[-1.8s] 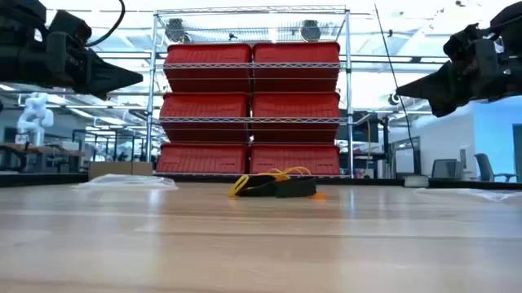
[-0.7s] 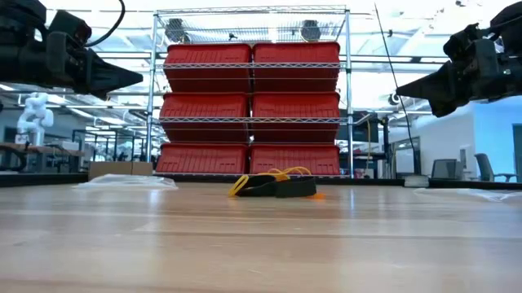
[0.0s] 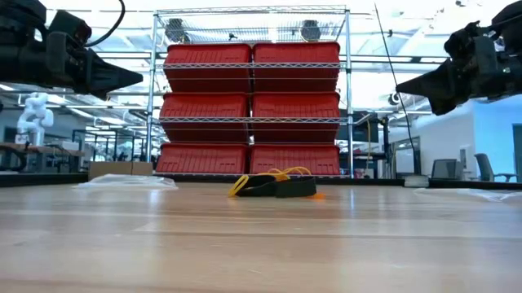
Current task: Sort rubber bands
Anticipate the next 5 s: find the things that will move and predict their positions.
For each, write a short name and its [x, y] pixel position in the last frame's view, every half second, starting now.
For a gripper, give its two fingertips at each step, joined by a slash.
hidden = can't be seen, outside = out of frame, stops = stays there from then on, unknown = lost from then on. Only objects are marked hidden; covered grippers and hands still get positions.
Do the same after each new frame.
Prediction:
clear zip bag: [468, 194] [468, 194] [468, 194] [468, 194] [468, 194] [468, 194] [468, 193] [445, 185] [386, 165] [334, 148] [307, 136]
robot's left gripper: [143, 85]/[143, 84] [143, 85]/[143, 84] [143, 85]/[143, 84] [143, 85]/[143, 84] [143, 85]/[143, 84] [143, 85]/[143, 84] [143, 85]/[143, 84] [143, 85]/[143, 84] [143, 85]/[143, 84] [143, 82]/[143, 81] [144, 56]/[144, 56]
robot's right gripper: [394, 89]/[394, 89] [394, 65]/[394, 65] [392, 76]/[392, 76] [389, 114]/[389, 115] [408, 125]/[411, 129] [431, 159]/[442, 164] [429, 186]/[442, 186] [438, 190]/[438, 190] [355, 135]/[355, 135] [319, 109]/[319, 109] [302, 98]/[302, 98]

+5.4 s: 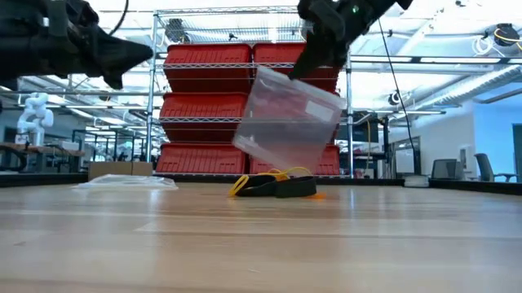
robot's left gripper: [156, 60]/[154, 56] [215, 60]/[213, 56] [254, 62]/[252, 59] [259, 73]/[258, 71] [259, 69]/[259, 69] [260, 67]/[260, 67] [260, 68]/[260, 68] [259, 73]/[259, 73] stops
robot's right gripper: [289, 77]/[289, 77] [283, 66]/[283, 66] [287, 67]/[287, 67] [289, 69]/[289, 69] [290, 68]/[290, 68] [276, 50]/[278, 56] [260, 56]/[262, 59] [272, 71]/[272, 71] [298, 89]/[298, 89] [327, 96]/[327, 96] [348, 100]/[348, 101]

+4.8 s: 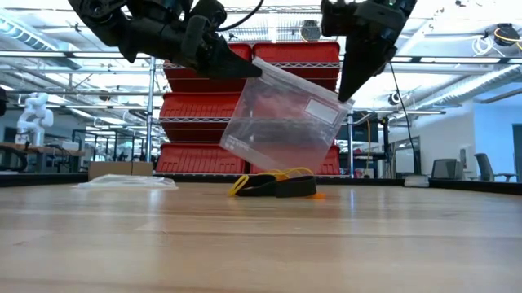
clear zip bag: [285, 117] [284, 117] [282, 117] [281, 116] [281, 117] [281, 117] [276, 120] [268, 120] [271, 118] [259, 116] [263, 113]
robot's right gripper: [344, 102]/[344, 102] [349, 74]/[349, 78] [292, 72]/[292, 72] [288, 85]/[288, 85] [287, 79]/[287, 79] [287, 82]/[287, 82] [285, 105]/[285, 105] [274, 105]/[275, 105] [267, 104]/[268, 104] [262, 106]/[262, 106] [250, 88]/[252, 90]

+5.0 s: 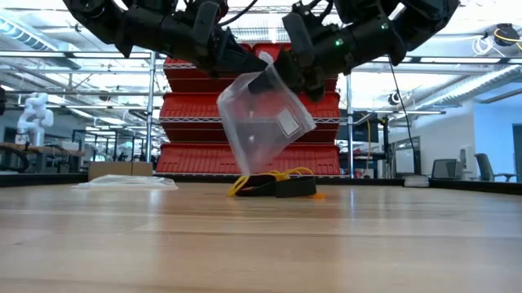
clear zip bag: [263, 113] [254, 108] [253, 99] [267, 108] [269, 120] [262, 127] [259, 129] stops
thin yellow rubber band: [284, 173] [284, 173] [284, 173] [284, 173] [284, 173] [284, 173] [284, 173] [284, 173] [284, 173] [284, 173] [283, 155]
robot's left gripper: [266, 67]/[266, 67] [267, 63]/[267, 63] [268, 59]/[268, 59] [266, 62]/[266, 62] [256, 84]/[256, 84] [249, 83]/[249, 83] stops
robot's right gripper: [250, 88]/[252, 90] [246, 86]/[251, 92] [248, 79]/[248, 79] [268, 96]/[268, 96] [292, 76]/[294, 81] [304, 139]/[307, 142] [303, 172]/[307, 174] [296, 155]/[297, 155] [302, 155]/[307, 158] [303, 174]/[306, 174] [289, 132]/[289, 132]

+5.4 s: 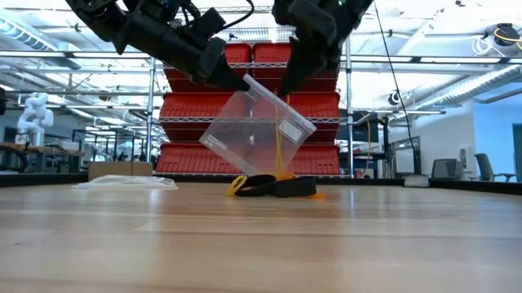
clear zip bag: [258, 131] [258, 131] [258, 131] [257, 132] [256, 133] [256, 133] [256, 133] [259, 133] [268, 128] [272, 124] [274, 121]
thin yellow rubber band: [281, 136] [278, 120] [279, 104] [296, 107] [315, 117] [334, 139] [335, 154] [323, 116] [304, 56] [298, 42] [295, 38]
orange rubber band: [282, 181] [282, 175] [281, 167] [293, 163] [308, 168] [327, 185] [336, 192] stops
robot's left gripper: [247, 87]/[247, 87] [247, 88]/[247, 88] [246, 89]/[246, 89] [245, 91]/[245, 91] [245, 91]/[245, 91] [245, 90]/[245, 90] [245, 91]/[245, 91] [246, 91]/[246, 91] [251, 85]/[251, 85] [253, 81]/[253, 81] [255, 76]/[255, 76]
robot's right gripper: [280, 95]/[280, 95] [277, 70]/[277, 70] [276, 49]/[276, 49] [294, 37]/[294, 37] [312, 91]/[312, 91] [326, 102]/[326, 102] [338, 126]/[338, 126] [326, 70]/[326, 70] [302, 9]/[302, 9] outside outside

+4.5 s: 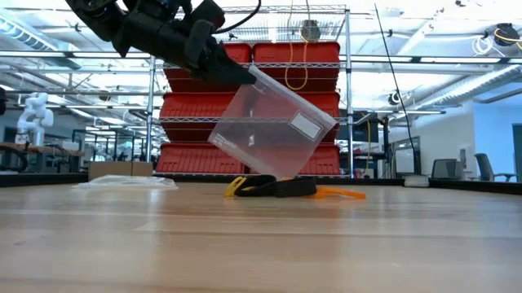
clear zip bag: [272, 124] [274, 121] [276, 119] [277, 119] [278, 118] [279, 117] [281, 116] [283, 112] [284, 110] stops
thin yellow rubber band: [298, 42] [295, 38] [295, 35] [296, 33] [296, 34] [296, 34] [296, 37] [296, 47] [290, 71] [294, 88] [295, 95]
robot's left gripper: [253, 81]/[253, 81] [255, 76]/[255, 76] [256, 75]/[256, 75] [256, 75]/[256, 75] [256, 75]/[256, 75] [256, 75]/[256, 75] [257, 71]/[257, 71] [259, 65]/[259, 65] [260, 64]/[260, 64] [260, 62]/[260, 62] [261, 58]/[261, 58]
robot's right gripper: outside outside outside outside outside outside outside outside [286, 23]/[286, 23] [297, 43]/[297, 43] [294, 52]/[294, 52]

